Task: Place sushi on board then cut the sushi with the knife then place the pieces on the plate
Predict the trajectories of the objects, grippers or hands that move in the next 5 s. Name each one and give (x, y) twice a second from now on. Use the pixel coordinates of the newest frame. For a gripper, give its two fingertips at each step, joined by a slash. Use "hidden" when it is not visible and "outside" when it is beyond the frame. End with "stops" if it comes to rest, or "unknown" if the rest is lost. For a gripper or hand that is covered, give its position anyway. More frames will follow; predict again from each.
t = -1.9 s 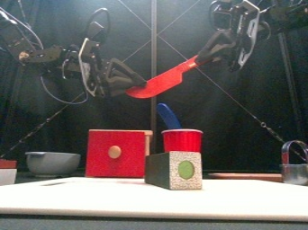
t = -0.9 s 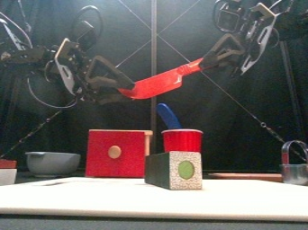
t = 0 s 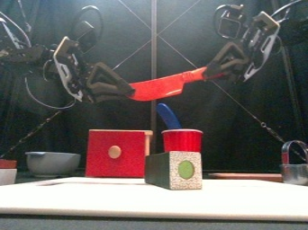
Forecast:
red plastic knife: (168, 85) (176, 118) (179, 134) (178, 135) (170, 134) (169, 135) (170, 138) (173, 139) (175, 138) stops
left gripper: (134, 91)/(132, 96) (135, 120)/(132, 126) (140, 138)/(137, 143) (138, 141)/(135, 145) (132, 137)/(128, 141) (130, 137)/(127, 141) (131, 138)/(128, 142) (133, 139)/(130, 143) (135, 139)/(132, 143) (135, 140)/(132, 144) (135, 142)/(132, 146)
right gripper: (203, 75)/(205, 78) (222, 114)/(219, 112) (224, 130)/(221, 127) (222, 130)/(219, 127) (216, 130)/(214, 127) (215, 133)/(212, 130) (215, 137)/(213, 134) (217, 141)/(214, 138) (219, 138)/(217, 135) stops

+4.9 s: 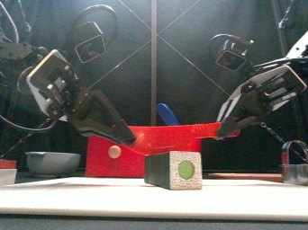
red plastic knife: (175, 137) (176, 147) (177, 165) (181, 155) (185, 144) (189, 135) (189, 139) (188, 154) (181, 160) (190, 140) (193, 131)
toy sushi piece with red centre: (162, 169) (162, 169) hidden hidden hidden (154, 169) (154, 169) (154, 169) hidden (154, 169) (154, 169)
left gripper: (135, 140)/(132, 144) (134, 151)/(131, 155) (134, 170)/(130, 175) (140, 160)/(136, 164) (146, 149)/(142, 153) (150, 140)/(146, 145) (149, 144)/(145, 149) (144, 158)/(141, 163) (135, 166)/(132, 171) (146, 145)/(141, 150) (151, 138)/(146, 143)
right gripper: (219, 137)/(217, 134) (220, 146)/(218, 143) (221, 166)/(218, 162) (228, 154)/(224, 151) (234, 142)/(231, 139) (240, 133)/(236, 130) (241, 136)/(237, 133) (239, 153)/(235, 150) (226, 157)/(223, 154) (243, 138)/(238, 136) (251, 129)/(246, 127)

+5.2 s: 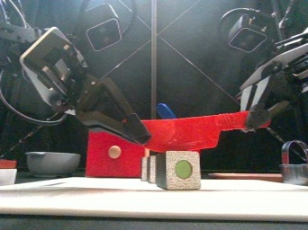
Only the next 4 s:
red plastic knife: (192, 132) (191, 132) (191, 134) (192, 141) (192, 152) (193, 163) (195, 151) (198, 125) (200, 98)
left gripper: (150, 138)/(145, 144) (149, 139)/(144, 145) (147, 136)/(142, 142) (146, 142)/(141, 148) (145, 154)/(140, 159) (144, 166)/(140, 171) (148, 148)/(143, 155) (156, 107)/(150, 118) (164, 66)/(156, 81)
right gripper: (250, 129)/(245, 127) (248, 128)/(243, 126) (249, 135)/(244, 133) (250, 144)/(245, 141) (251, 154)/(246, 152) (252, 165)/(247, 162) (251, 153)/(246, 150) (249, 126)/(245, 123) (247, 99)/(244, 97)

